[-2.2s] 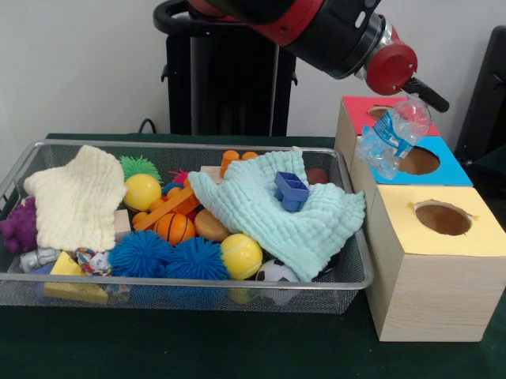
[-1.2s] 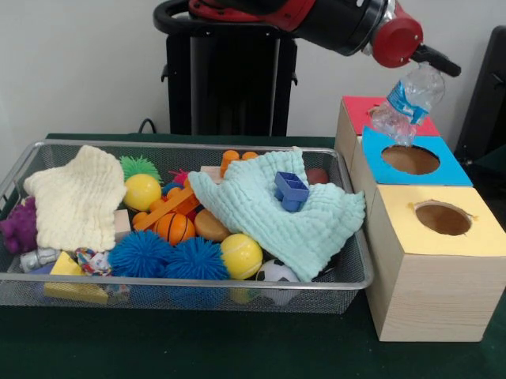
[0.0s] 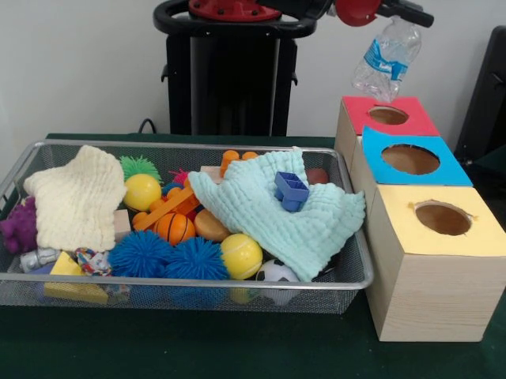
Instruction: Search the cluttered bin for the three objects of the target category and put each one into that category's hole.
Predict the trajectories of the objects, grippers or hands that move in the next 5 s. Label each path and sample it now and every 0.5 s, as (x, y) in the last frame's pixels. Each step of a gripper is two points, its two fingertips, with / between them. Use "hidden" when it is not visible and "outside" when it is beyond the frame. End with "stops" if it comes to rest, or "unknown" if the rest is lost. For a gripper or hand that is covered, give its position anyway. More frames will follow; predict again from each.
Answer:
clear plastic water bottle: (387, 59) (384, 76) (383, 86) (388, 94) (394, 102) (396, 112) (400, 118) (409, 121) (415, 122) hidden hidden
gripper: (422, 22)/(417, 18) (418, 38)/(413, 33) (416, 49)/(411, 43) (422, 58)/(418, 52) (428, 67)/(423, 61) (429, 78)/(425, 71) (432, 86)/(428, 79) (445, 87)/(441, 79) (452, 91)/(442, 75) (453, 92)/(442, 75) (439, 89)/(427, 74)

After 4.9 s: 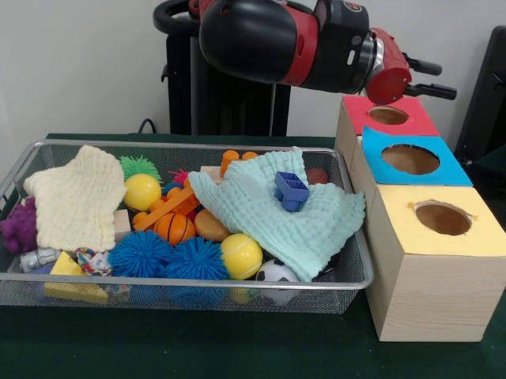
gripper: (447, 90)/(435, 73) (413, 107)/(399, 92) (358, 146)/(344, 132) (314, 153)/(298, 140) (273, 173)/(257, 161) (221, 194)/(204, 181) (189, 192)/(171, 178) (144, 200)/(125, 184) (101, 200)/(83, 183) (68, 205)/(52, 188) (64, 223)/(47, 205)

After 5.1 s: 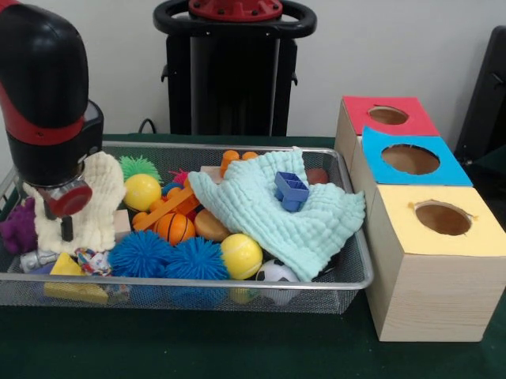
cream cloth: (77, 203) (77, 205) (80, 205) (85, 195) (85, 197) (89, 184) (102, 158) (118, 146) (146, 147) (163, 176) (168, 214)
gripper: (59, 232)/(50, 221) (54, 230)/(54, 230) (58, 219)/(58, 219) (76, 185)/(76, 185) (83, 167)/(83, 167) (88, 140)/(88, 140) (100, 92)/(100, 92) (104, 62)/(104, 62) (136, 69)/(136, 69) (177, 90)/(177, 90) (190, 107)/(180, 96)

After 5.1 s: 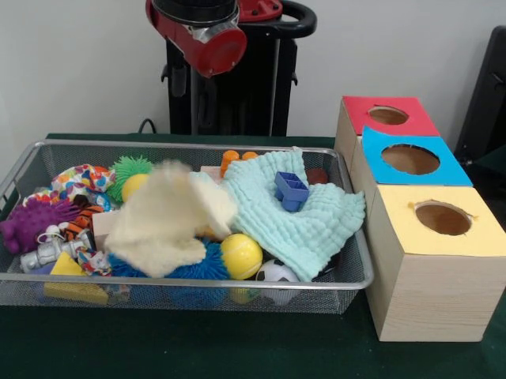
cream cloth: (169, 221) (171, 247) stops
gripper: (190, 107)/(180, 96) (187, 121)/(166, 99) (143, 120)/(125, 98) (77, 138)/(64, 116) (63, 171)/(51, 150) (75, 200)/(62, 178) (95, 208)/(82, 189) (107, 194)/(93, 176) (112, 190)/(98, 171) (113, 202)/(99, 183) (107, 204)/(94, 185)

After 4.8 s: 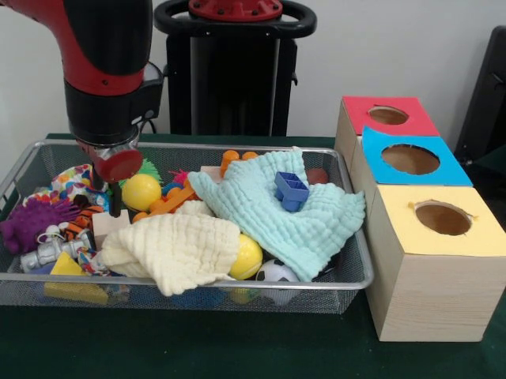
gripper: (108, 206)/(94, 186) (107, 195)/(94, 176) (104, 198)/(90, 177) (97, 209)/(83, 188) (68, 186)/(56, 165) (56, 169)/(45, 149) (80, 167)/(69, 147) (92, 175)/(82, 156) (97, 197)/(86, 179) (98, 197)/(87, 180) (98, 192)/(98, 192)

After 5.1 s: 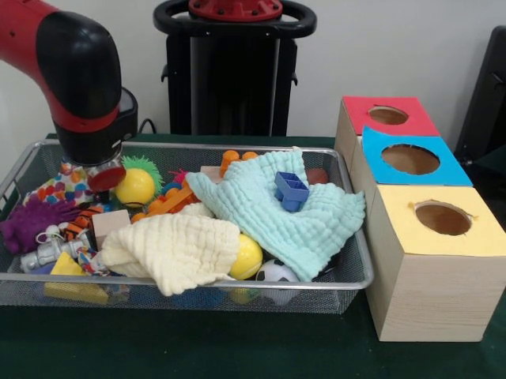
colorful polka-dot cloth: (70, 186) (79, 179) (102, 165) (131, 161) (175, 172) (214, 189) (224, 194) stops
yellow smiley ball: (134, 187) (145, 186) stops
gripper: (99, 192)/(99, 192) (113, 181)/(113, 181) (142, 162)/(142, 162) (173, 161)/(173, 161) (216, 169)/(216, 169) (250, 181)/(245, 175) (240, 189)/(226, 168) (176, 181)/(167, 160) (107, 160)/(101, 139) (93, 160)/(88, 139) (96, 173)/(90, 152)

